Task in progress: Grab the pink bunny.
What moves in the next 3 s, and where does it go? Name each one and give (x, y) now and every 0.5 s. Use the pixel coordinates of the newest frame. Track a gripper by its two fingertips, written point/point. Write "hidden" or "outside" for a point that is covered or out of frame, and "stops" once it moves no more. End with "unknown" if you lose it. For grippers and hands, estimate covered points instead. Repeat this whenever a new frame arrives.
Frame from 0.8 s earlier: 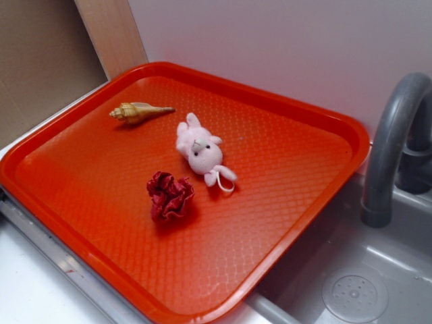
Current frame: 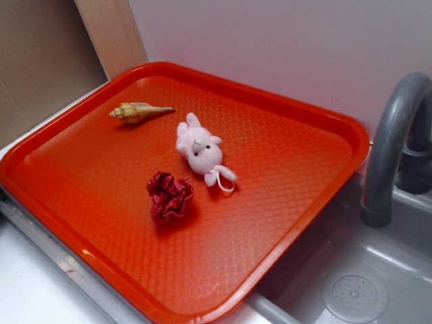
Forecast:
pink plush bunny: (202, 149) (202, 149) (202, 149) (202, 149) (208, 150) (210, 150) (166, 90)
robot's right gripper: outside (96, 1)/(86, 33) (157, 39)/(120, 69) (202, 101)/(160, 119) (226, 144)/(182, 158) (219, 148)/(188, 160) (163, 86)/(141, 101)

